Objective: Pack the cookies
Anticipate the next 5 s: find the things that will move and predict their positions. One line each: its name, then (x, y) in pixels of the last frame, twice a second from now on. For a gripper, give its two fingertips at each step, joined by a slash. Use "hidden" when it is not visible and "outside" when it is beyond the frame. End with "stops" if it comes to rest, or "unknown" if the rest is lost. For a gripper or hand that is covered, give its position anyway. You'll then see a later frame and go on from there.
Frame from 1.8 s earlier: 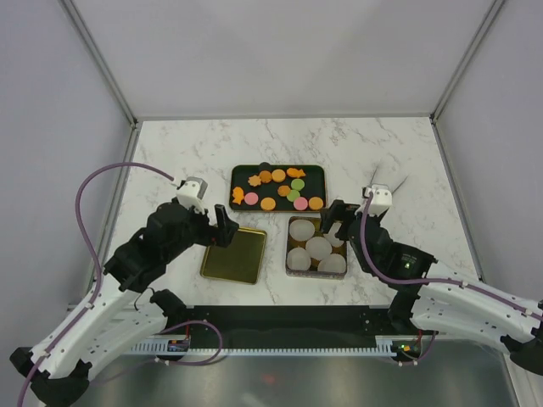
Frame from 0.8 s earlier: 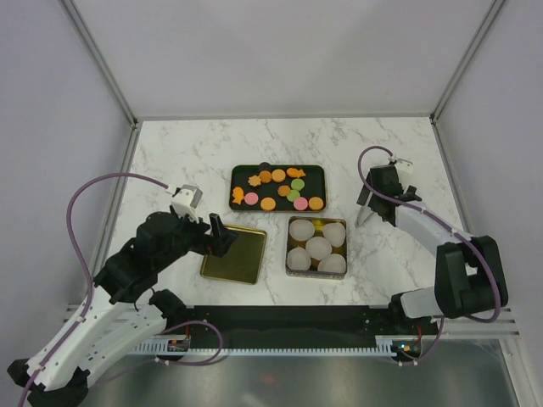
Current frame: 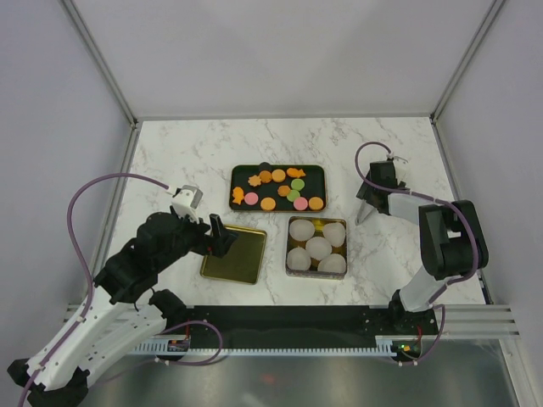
metal tongs: (376, 194) (369, 175) (347, 173) (311, 201) (304, 213) (303, 211) (310, 202) (306, 206) stops
robot's right gripper: (365, 194)/(383, 202) (369, 181)/(377, 184) (342, 174)/(350, 175) (300, 208)/(308, 207) (297, 214)/(306, 211) (295, 210)/(306, 207) (302, 205)/(313, 202) (299, 206)/(308, 203) stops

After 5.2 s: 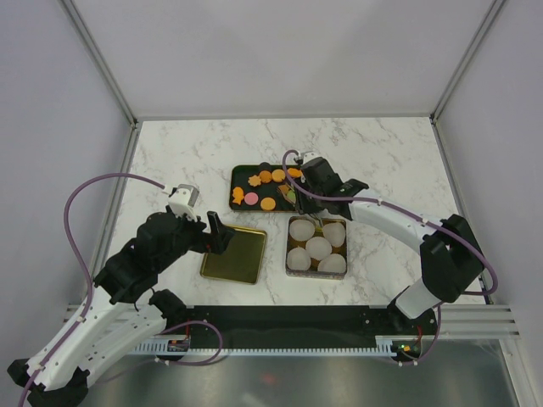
metal tongs: (304, 205) (303, 199) (312, 210) (324, 224) (332, 238) (333, 244) (333, 243) (332, 242) (328, 237) (307, 203) (302, 193)
orange scalloped cookie: (283, 190) (283, 181) (290, 190) (299, 203) (305, 219) (307, 226) (307, 226) (307, 228) (304, 234) stops
robot's left gripper: (207, 224)/(234, 229) (207, 224)/(234, 229) (207, 224)/(234, 229) (208, 224)/(235, 230) (208, 224)/(235, 230) (208, 224)/(235, 230) (209, 225)/(235, 230) (209, 225)/(235, 230) (209, 225)/(235, 230) (210, 225)/(237, 230) (214, 214)/(241, 216)
robot's right gripper: (298, 206)/(305, 204) (300, 200)/(306, 198) (306, 196)/(313, 195) (325, 220)/(331, 219) (330, 241)/(337, 240) (331, 246)/(337, 245) (329, 246)/(338, 244) (328, 246)/(338, 244) (327, 246)/(337, 244) (301, 204)/(311, 202) (298, 196)/(308, 194)

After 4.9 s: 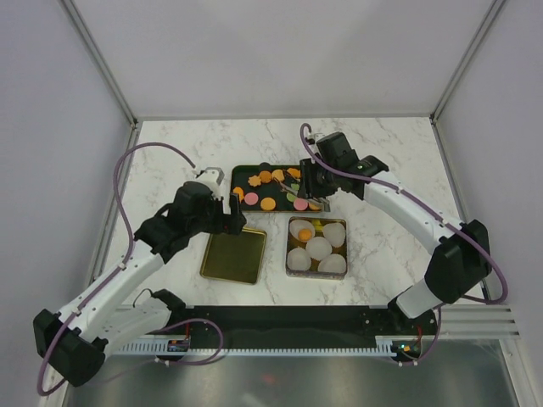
metal tongs: (304, 192) (292, 198) (288, 203) (288, 207) (288, 209) (291, 208) (296, 203) (303, 191) (328, 209) (348, 234) (355, 241)
orange round cookie: (268, 203) (268, 203) (268, 203) (268, 203) (269, 203) (272, 202) (275, 196) (278, 179) (304, 194) (325, 215) (337, 225)
robot's left gripper: (217, 217)/(244, 220) (210, 211)/(236, 211) (209, 210)/(236, 211) (209, 210)/(236, 211) (209, 210)/(236, 211) (209, 210)/(236, 211) (210, 211)/(236, 211) (210, 211)/(237, 211) (212, 212)/(238, 213) (216, 214)/(241, 215) (217, 214)/(242, 216)
robot's right gripper: (299, 195)/(309, 193) (287, 203)/(297, 201) (284, 206)/(294, 204) (286, 211)/(296, 208) (287, 214)/(296, 211) (291, 210)/(298, 209) (295, 204)/(302, 203) (302, 194)/(308, 194) (325, 206)/(332, 206) (346, 237)/(354, 237) (352, 244)/(361, 245)

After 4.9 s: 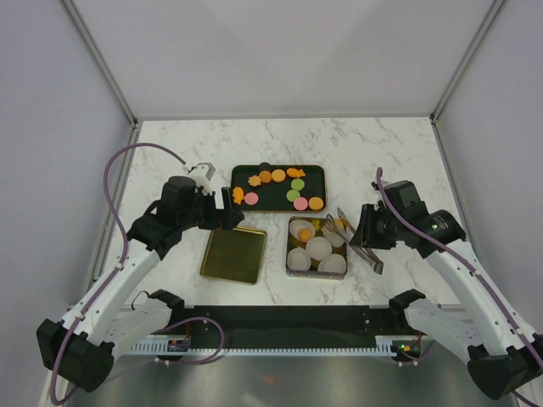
metal tongs: (355, 241) (355, 245) (354, 243) (349, 225) (327, 206) (279, 189) (270, 196) (269, 196) (268, 199) (274, 198) (276, 191)
orange round cookie: (337, 225) (338, 231) (336, 238) stops
robot's right gripper: (352, 243)/(360, 244) (353, 246)/(363, 247) (351, 246)/(363, 247) (349, 233)/(360, 234) (323, 201)/(335, 200) (276, 193)/(287, 190) (266, 200)/(277, 196) (266, 200)/(277, 196) (266, 203)/(277, 199) (271, 202)/(279, 199) (275, 194)/(283, 191)

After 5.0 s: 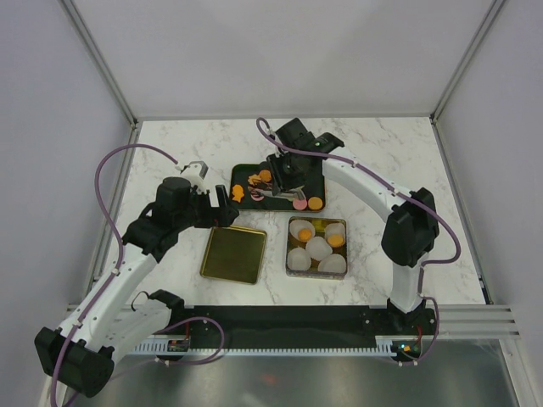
metal tongs: (277, 190) (277, 192) (278, 194) (279, 193) (280, 191) (283, 185) (300, 189) (324, 222) (334, 249) (334, 255) (334, 255)
pink round cookie: (257, 195) (257, 194) (258, 194) (259, 193) (260, 192) (262, 184) (273, 184) (292, 216) (302, 245) (302, 253) (300, 253)
robot's right gripper: (275, 193)/(283, 191) (274, 195)/(285, 191) (276, 197)/(287, 194) (277, 196)/(287, 193) (278, 193)/(286, 191) (282, 188)/(290, 186) (297, 191)/(306, 189) (322, 225)/(332, 223) (331, 251)/(340, 250) (332, 257)/(341, 255) (330, 258)/(340, 256)

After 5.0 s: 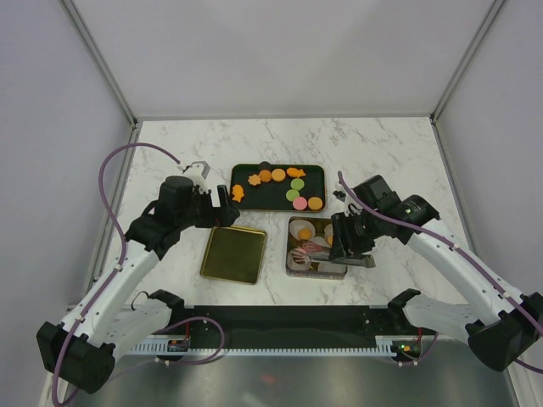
metal tongs: (333, 255) (333, 255) (325, 213) (321, 200) (317, 200) (315, 205) stops
robot's right gripper: (330, 258)/(340, 256) (329, 258)/(339, 256) (321, 216)/(332, 213) (317, 202)/(330, 199) (314, 201)/(327, 198) (314, 206)/(327, 203) stops

